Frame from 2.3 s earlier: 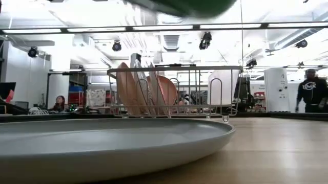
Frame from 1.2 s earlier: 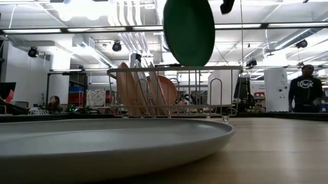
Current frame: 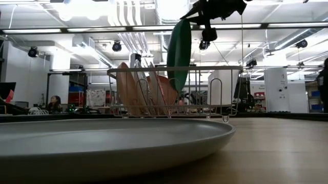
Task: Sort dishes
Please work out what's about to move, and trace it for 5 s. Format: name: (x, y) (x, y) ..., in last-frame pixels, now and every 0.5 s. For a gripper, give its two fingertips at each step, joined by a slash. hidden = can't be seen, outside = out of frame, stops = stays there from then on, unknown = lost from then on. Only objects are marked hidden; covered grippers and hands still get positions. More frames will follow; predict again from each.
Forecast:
green plate: (179, 55) (180, 57) (180, 59) (178, 68) (177, 75) (178, 76) (179, 76) (180, 76) (181, 77) (183, 78) (184, 79)
robot's right gripper: (180, 19)/(180, 19) (182, 20)/(182, 20) (182, 22)/(182, 22) (177, 33)/(177, 33) (174, 42)/(174, 42) (176, 46)/(174, 42) (176, 46)/(172, 38) (175, 49)/(170, 38) (177, 49)/(170, 37) (180, 59)/(170, 47) (181, 60)/(169, 46)

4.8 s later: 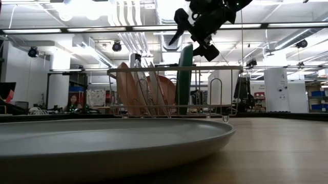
large gray plate: (97, 146) (97, 146) (97, 146) (97, 146) (97, 146) (97, 146) (97, 146) (96, 140) (87, 109) (79, 87) (78, 96)
robot's left gripper: outside outside outside (57, 20)/(57, 20) outside outside outside outside outside outside outside
robot's right gripper: (180, 59)/(169, 45) (185, 62)/(173, 50) (202, 50)/(197, 41) (219, 52)/(226, 55) (235, 66)/(245, 75) (247, 45)/(256, 61) (222, 77)/(230, 82) (237, 70)/(240, 71) (232, 65)/(235, 69) (209, 111)/(226, 128) (191, 29)/(208, 62)

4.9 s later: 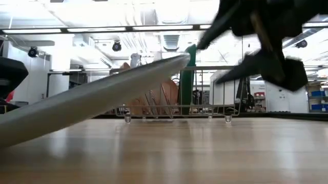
large gray plate: (79, 100) (73, 78) (73, 94) (73, 104) (70, 102) (66, 104) (87, 49) (137, 0) (170, 0) (181, 6) (183, 16)
robot's left gripper: outside outside outside outside outside outside outside outside (44, 30)/(44, 30) (54, 23)/(54, 23) (68, 4)/(68, 4)
robot's right gripper: (195, 49)/(214, 80) (165, 29)/(183, 60) (172, 5)/(188, 36) (175, 38)/(195, 66) (141, 56)/(162, 83) (130, 85)/(138, 95) (158, 50)/(158, 51) outside outside outside outside

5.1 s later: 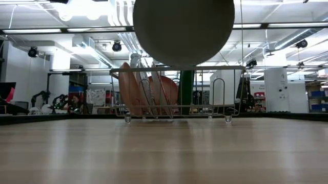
green plate: (187, 79) (206, 86) hidden hidden hidden (204, 87) (204, 87) (204, 87) (204, 87) (201, 84) (195, 81)
large gray plate: (184, 18) (182, 37) (195, 64) (185, 66) (175, 67) (165, 69) (162, 69) (160, 70) stops
robot's right gripper: outside (209, 12)/(210, 12) (202, 21)/(204, 20) (190, 10)/(192, 11) (217, 19)/(221, 19) (202, 30)/(203, 30) (213, 10)/(213, 10) (250, 39)/(250, 39) (240, 65)/(240, 65) (223, 64)/(223, 64) (208, 55)/(208, 55)

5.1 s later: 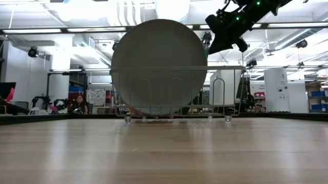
robot's left gripper: outside outside outside outside outside outside (77, 27)/(77, 27) (72, 49)/(72, 49) (72, 57)/(72, 57) (76, 67)/(76, 67) (76, 70)/(76, 70)
robot's right gripper: (206, 53)/(206, 53) (194, 49)/(194, 49) (207, 48)/(207, 48) (208, 3)/(208, 3) outside outside (257, 11)/(257, 11) (255, 21)/(255, 21) (253, 27)/(253, 27) (255, 25)/(255, 25) (255, 25)/(255, 25)

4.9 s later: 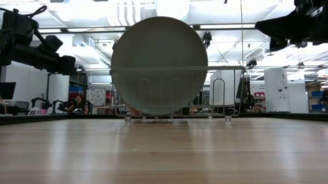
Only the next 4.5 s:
robot's right gripper: (255, 25)/(255, 25) (257, 19)/(257, 19) (272, 26)/(272, 26) (265, 41)/(265, 41) stops

